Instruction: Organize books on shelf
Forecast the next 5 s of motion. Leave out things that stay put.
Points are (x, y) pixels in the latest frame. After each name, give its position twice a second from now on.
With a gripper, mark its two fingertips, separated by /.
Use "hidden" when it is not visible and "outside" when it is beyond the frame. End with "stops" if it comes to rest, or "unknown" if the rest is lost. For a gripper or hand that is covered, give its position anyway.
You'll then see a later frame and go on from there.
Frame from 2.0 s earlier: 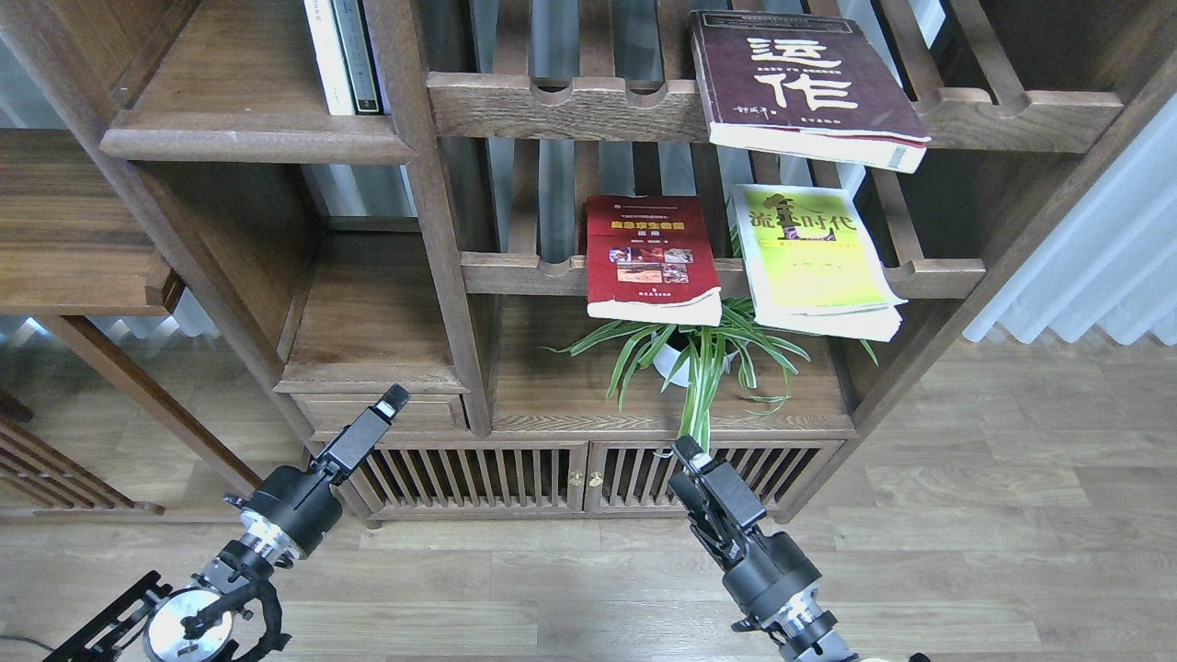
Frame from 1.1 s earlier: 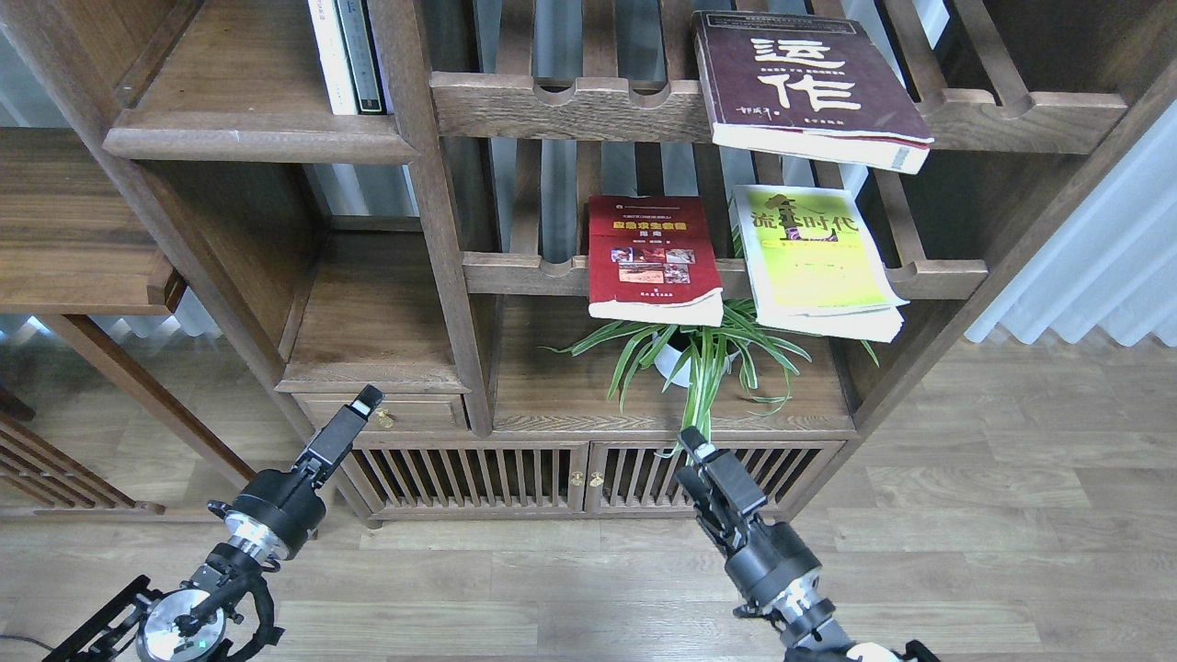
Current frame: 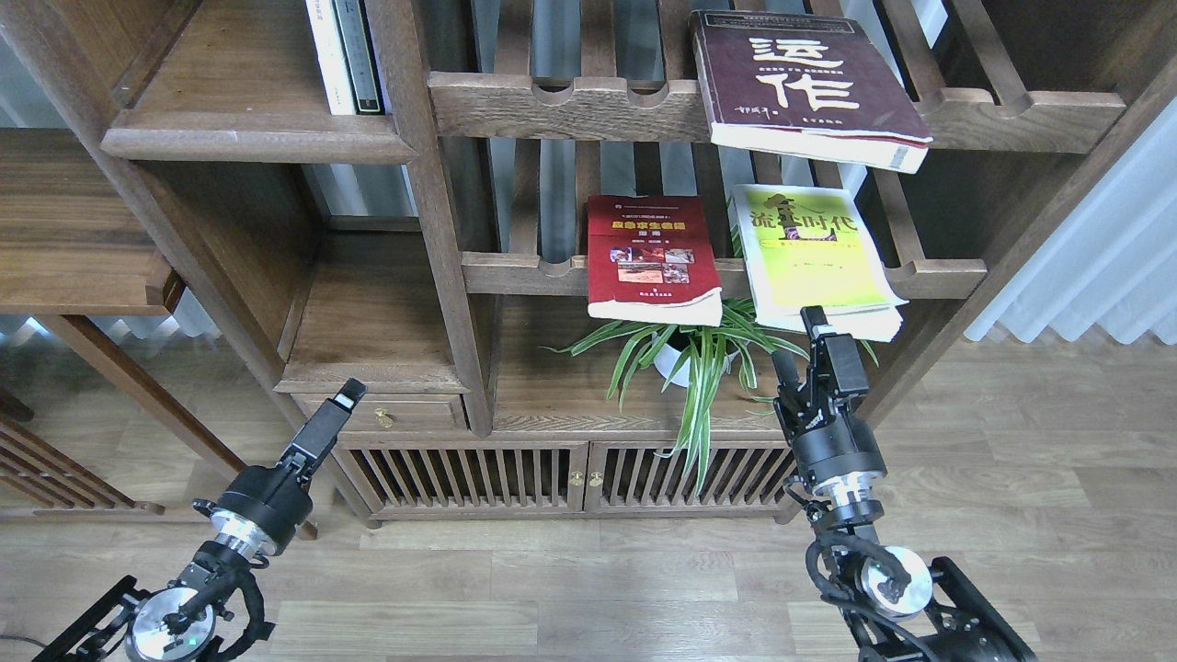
yellow-green book: (815, 259) (815, 259) (815, 259) (828, 246) (854, 308) (842, 397) (766, 478) (655, 522) (588, 553) (531, 578) (522, 592)
robot's left gripper: (324, 378)/(389, 424) (325, 377)/(390, 423) (324, 382)/(390, 427) (298, 372)/(367, 415) (297, 377)/(366, 420) (303, 410)/(370, 452) (314, 457)/(376, 501) (357, 446)/(426, 483) (424, 502)/(487, 550) (443, 526)/(504, 572) (481, 558)/(515, 587)
robot's right gripper: (829, 327)/(754, 334) (827, 309)/(753, 316) (795, 288)/(764, 291) (790, 268)/(787, 268) (825, 315)/(821, 315) (800, 461)/(796, 461) (730, 528)/(725, 530) (633, 565)/(630, 567) (593, 594)/(590, 597) (537, 633)/(534, 637) outside

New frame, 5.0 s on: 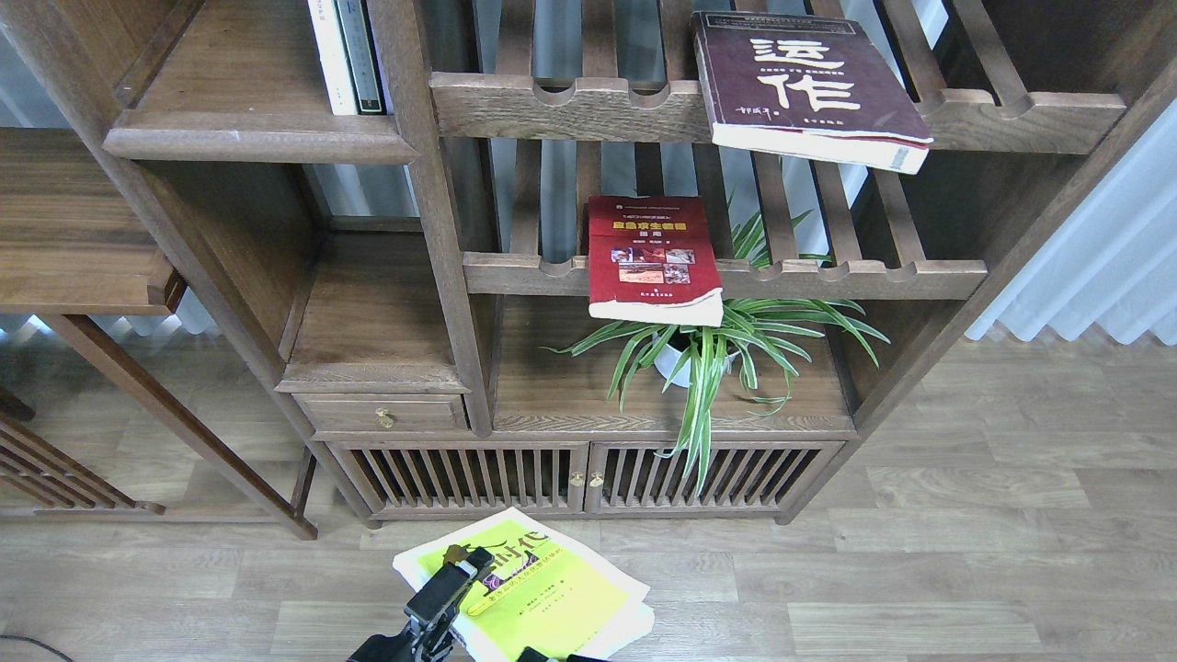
yellow-green book: (522, 592) (524, 587) (398, 607) (259, 629) (177, 629) (111, 493) (63, 358) (23, 236) (40, 95) (76, 31) (97, 11)
robot's left gripper: (476, 556)/(518, 592) (497, 585)/(501, 588) (408, 588)/(410, 590) (249, 646)/(252, 649) (175, 642)/(179, 644) outside/(3, 428) outside outside outside outside outside
robot's right gripper: outside outside (562, 598)/(513, 656) (581, 579)/(530, 629) (601, 561)/(554, 606) (608, 553)/(561, 597) (612, 563)/(565, 607) (619, 578)/(572, 622) stops

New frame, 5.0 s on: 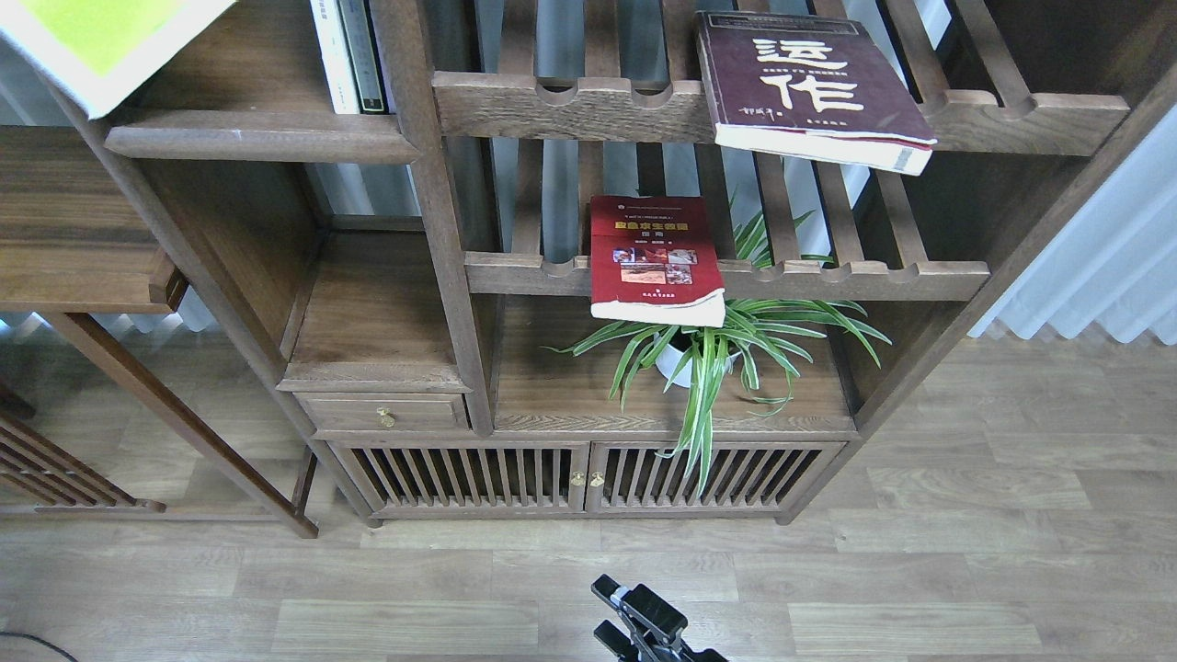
yellow-green book: (97, 11) (95, 7) (82, 4) (101, 2) (163, 3) (204, 4) (204, 5) (229, 7) (261, 8) (277, 11) (278, 27)
robot's right gripper: (619, 585)/(571, 629) (619, 591)/(571, 636) (616, 587)/(568, 631) (612, 578)/(560, 627) (612, 572)/(557, 624) (608, 555)/(552, 607) (608, 514)/(552, 564) (626, 490)/(569, 535) (626, 483)/(568, 527) stops

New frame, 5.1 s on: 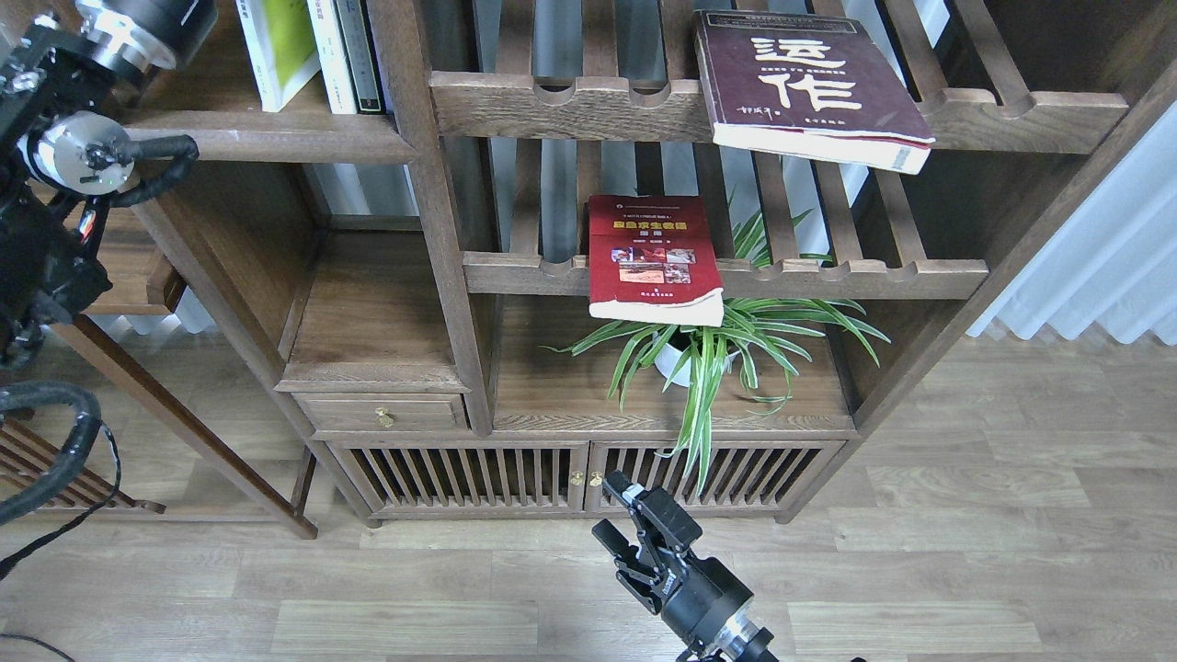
maroon book with white characters: (807, 88) (807, 88) (807, 88) (807, 88) (807, 88) (807, 88) (807, 88) (807, 88) (807, 88) (860, 56) (932, 155)
robot's left gripper: outside outside outside outside outside outside/(129, 165) (0, 136)/(127, 193) (1, 139)/(127, 195) outside/(119, 191) outside/(112, 188) outside/(108, 194)
robot's right gripper: (627, 481)/(568, 524) (627, 486)/(568, 529) (631, 489)/(572, 530) (632, 490)/(572, 530) (615, 473)/(552, 516) (651, 390)/(583, 433) (756, 225)/(674, 260) (794, 133)/(709, 161) (802, 86)/(759, 94) (828, 89)/(822, 89) (896, 170)/(891, 170)

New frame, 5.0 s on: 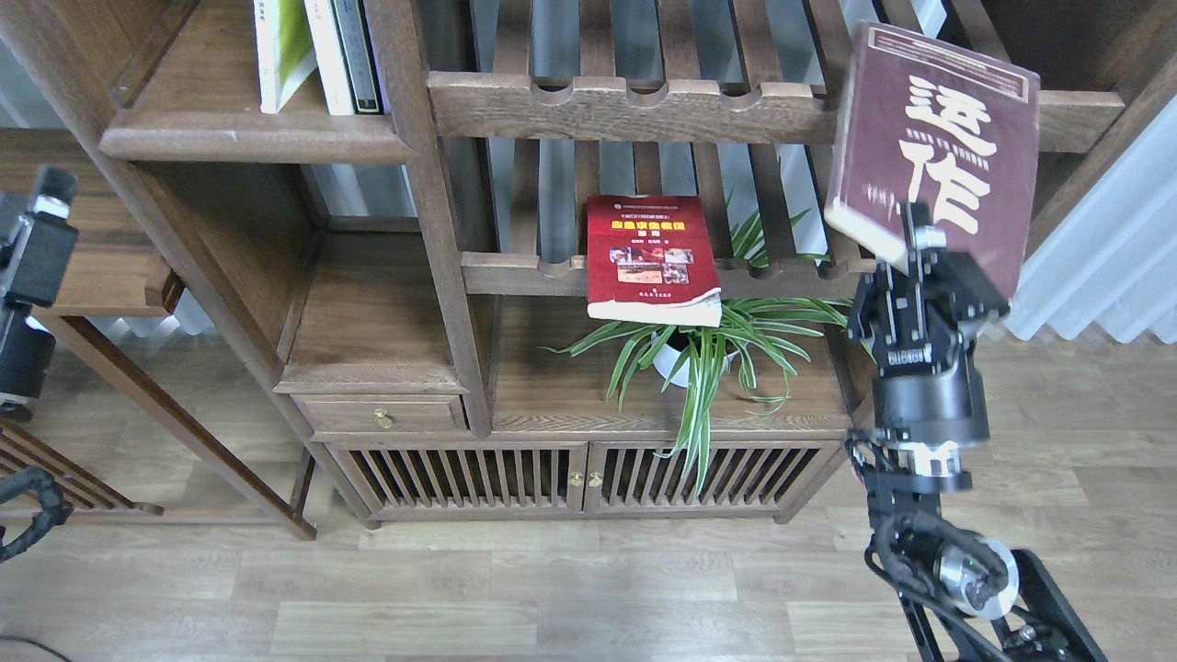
maroon book with white characters: (934, 158) (938, 310) (933, 418) (777, 439) (640, 480) (537, 514) (525, 529) (508, 536) (437, 550) (301, 558) (99, 481)
robot's left gripper: outside/(109, 196) (13, 171)/(136, 220) (89, 257)/(198, 291) (226, 379)/(314, 402) (349, 434)/(424, 461) (395, 466)/(464, 496) (473, 474)/(488, 481) (486, 502)/(490, 504) (401, 505)/(405, 507) (235, 515)/(239, 517) (17, 422)/(23, 424)
robot's right gripper: (897, 182)/(892, 182) (933, 368)/(928, 367) (927, 461)/(922, 460) (775, 477)/(769, 478) (640, 521)/(634, 524) (556, 542)/(549, 547) (537, 576)/(530, 582) (539, 580)/(529, 589) (575, 573)/(521, 640) (593, 562)/(538, 625) (584, 570)/(531, 636)

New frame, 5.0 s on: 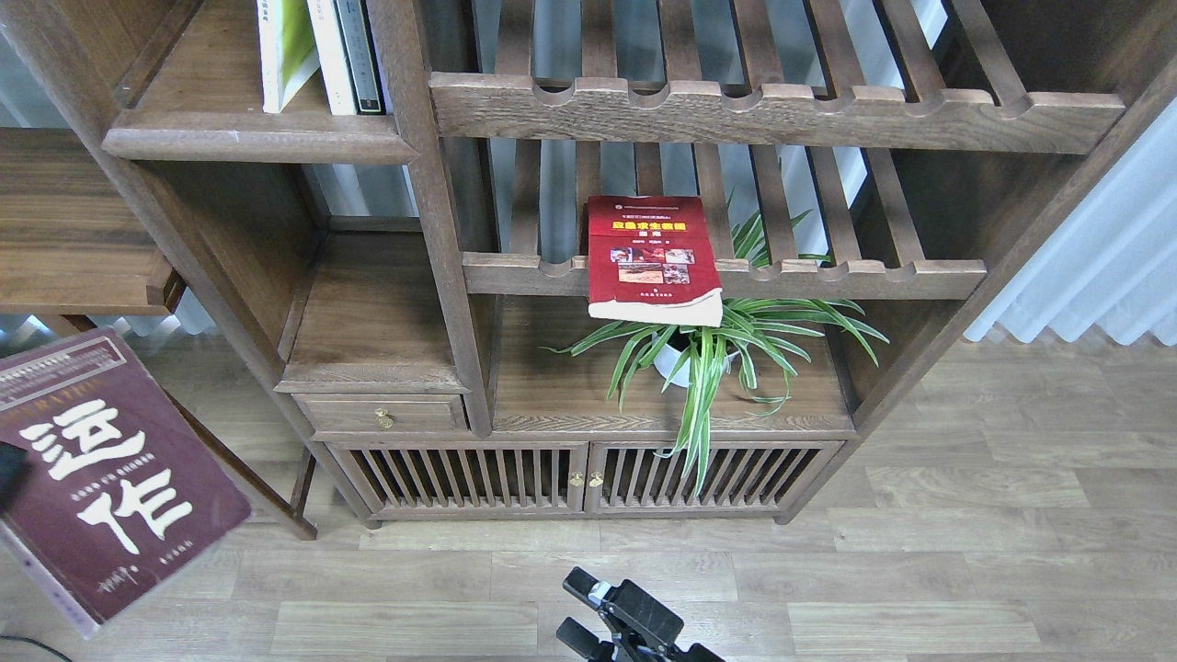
maroon book with white characters: (92, 478) (60, 281) (32, 83) (64, 27) (107, 7) (20, 2) hidden hidden hidden hidden hidden
robot's left gripper: (14, 420)/(20, 423) outside outside outside outside outside outside outside outside outside outside
robot's right gripper: (584, 570)/(530, 636) (588, 568)/(534, 633) (588, 562)/(534, 626) (588, 552)/(534, 616) (614, 547)/(561, 609) (611, 547)/(558, 608) (613, 545)/(559, 605) (612, 542)/(557, 602) (621, 517)/(564, 574) stops

